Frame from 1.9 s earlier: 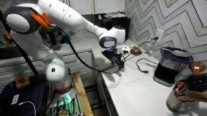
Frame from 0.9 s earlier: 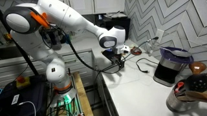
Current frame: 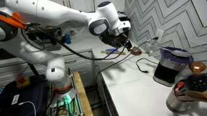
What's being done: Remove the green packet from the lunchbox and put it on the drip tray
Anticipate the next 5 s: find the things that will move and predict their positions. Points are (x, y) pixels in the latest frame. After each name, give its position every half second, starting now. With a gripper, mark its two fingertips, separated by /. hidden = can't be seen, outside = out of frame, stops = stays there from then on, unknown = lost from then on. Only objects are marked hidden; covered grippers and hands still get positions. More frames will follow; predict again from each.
gripper: (129, 51)/(121, 48) (119, 38)/(111, 38) (120, 38)/(111, 38) (122, 32)/(114, 33) (123, 33)/(115, 34) (124, 33)/(116, 34) (125, 38)/(119, 38) (124, 40)/(120, 39) (126, 41)/(122, 41) stops

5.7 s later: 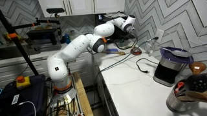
green packet: (122, 43) (122, 39) (123, 35) (121, 35) (120, 35) (119, 35) (121, 38) (123, 41) (125, 44) (125, 51) (128, 58)
gripper: (124, 42)/(123, 42) (125, 35)/(124, 35) (125, 34)/(125, 34) (126, 35)/(126, 34) (126, 36)/(126, 35) (123, 36)/(122, 36) (123, 40)/(123, 39) (124, 42)/(124, 41) (125, 42)/(125, 41) (125, 43)/(125, 43) (122, 59)/(123, 58)

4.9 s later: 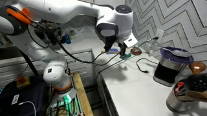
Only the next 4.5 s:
green packet: (126, 56) (133, 62) (141, 67) (147, 71) (154, 75) (159, 74) (161, 71) (161, 73) (161, 75) (161, 76)
gripper: (123, 55)/(123, 55) (123, 59)/(123, 59) (136, 65)/(136, 65) (147, 69)/(148, 68) (151, 73)/(151, 72) (156, 72)/(156, 71) (158, 69)/(158, 68) (159, 69)/(159, 69) (157, 72)/(160, 69) (154, 79)/(160, 72)

